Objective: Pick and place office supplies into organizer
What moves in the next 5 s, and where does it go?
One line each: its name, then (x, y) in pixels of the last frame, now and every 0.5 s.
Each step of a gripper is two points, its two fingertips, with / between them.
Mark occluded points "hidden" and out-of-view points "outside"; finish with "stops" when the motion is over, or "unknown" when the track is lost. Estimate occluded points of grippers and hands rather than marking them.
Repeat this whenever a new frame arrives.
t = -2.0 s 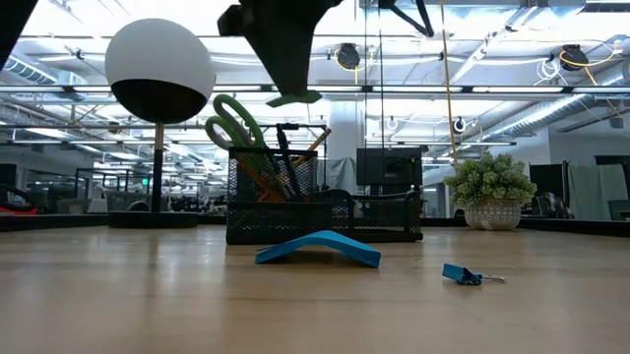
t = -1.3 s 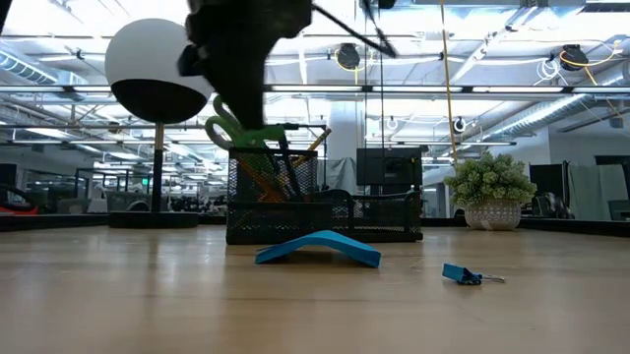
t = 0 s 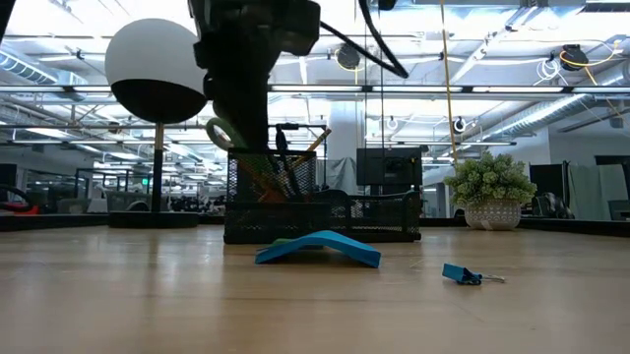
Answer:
robot's left gripper: (259, 145)/(261, 142) (229, 165)/(225, 161) (267, 100)/(265, 91) (277, 79)/(269, 66) (290, 117)/(281, 107) (308, 160)/(304, 152) (290, 205)/(283, 204) (280, 211)/(274, 214) (285, 183)/(279, 182) (313, 146)/(307, 143) (304, 209)/(295, 211)

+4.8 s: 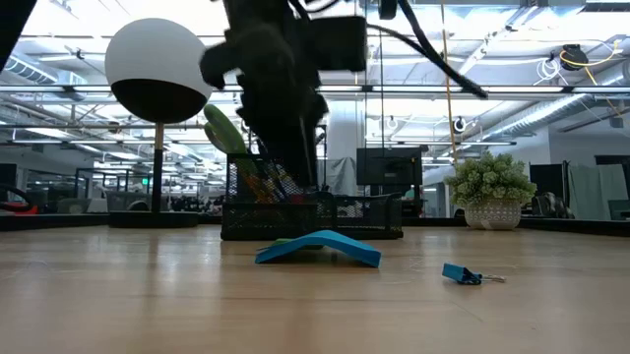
blue sticky note pad: (318, 247) (318, 247) (318, 247) (317, 246) (317, 246) (317, 246) (330, 249) (361, 255) (393, 262) (411, 266) (411, 266)
blue binder clip: (470, 275) (470, 275) (470, 275) (470, 275) (470, 275) (470, 275) (478, 276) (498, 278) (518, 279) (531, 280) (531, 280)
robot's left gripper: (310, 180)/(303, 179) (294, 215)/(285, 219) (290, 226)/(280, 228) (288, 242)/(279, 246) (290, 243)/(287, 244) (289, 243)/(288, 243) (289, 230)/(288, 230) (277, 223)/(277, 223) (265, 223)/(265, 223) (275, 222)/(263, 223) (309, 218)/(300, 220)

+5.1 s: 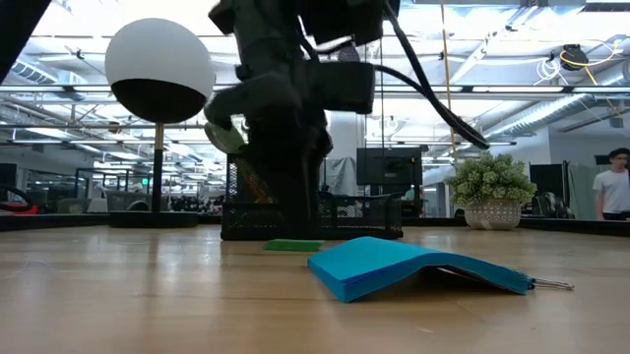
green eraser: (293, 245) (293, 245) (293, 245) (292, 246) (293, 245) (294, 245) (290, 241) (278, 233) (274, 207) (273, 178) (273, 172)
robot's left gripper: (311, 220)/(303, 222) (308, 241)/(298, 244) (300, 227)/(288, 227) (310, 247)/(298, 253) (314, 246)/(304, 251) (309, 249)/(307, 250) (303, 245)/(301, 247) (301, 223)/(299, 224) (285, 206)/(282, 207) (291, 174)/(289, 175) (298, 165)/(297, 165)

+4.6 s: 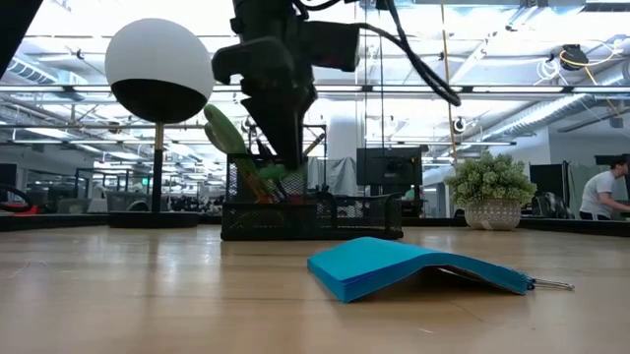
green eraser: (273, 172) (274, 172) (274, 172) (275, 172) (277, 187) (282, 224) (283, 231) stops
robot's left gripper: (294, 167)/(293, 167) (298, 166)/(297, 166) (287, 170)/(287, 171) (287, 171)/(286, 171) (286, 170)/(285, 172) (281, 170)/(279, 172) (276, 159)/(273, 160) (322, 83)/(325, 76) (293, 28)/(294, 14) outside outside

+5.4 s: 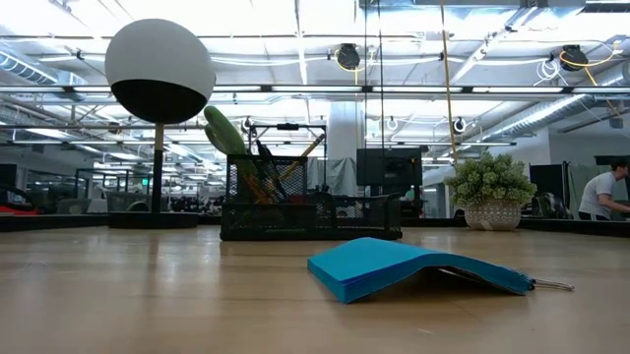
robot's right gripper: outside outside outside (468, 51)/(467, 76) (465, 78)/(466, 88) (500, 66)/(497, 76) (496, 71)/(489, 88) (487, 96)/(476, 117) (539, 184)/(518, 200) (533, 260)/(516, 261) (520, 269)/(504, 270)

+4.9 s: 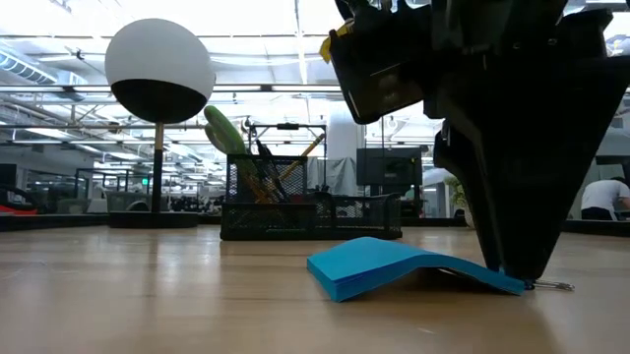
blue sticky note pad: (408, 265) (384, 262) stops
blue binder clip: (531, 280) (531, 280) (570, 288) (572, 287) (572, 287) (572, 287) (572, 287) (572, 287) (572, 287) (569, 285) (567, 289)
robot's right gripper: (524, 270)/(508, 271) (485, 263)/(479, 267) (553, 270)/(532, 273) (564, 269)/(535, 269) (578, 261)/(542, 262) (555, 288)/(524, 282) (607, 301)/(560, 291) outside/(602, 301) (608, 307)/(569, 296) (572, 299)/(562, 295) (561, 296)/(558, 295)

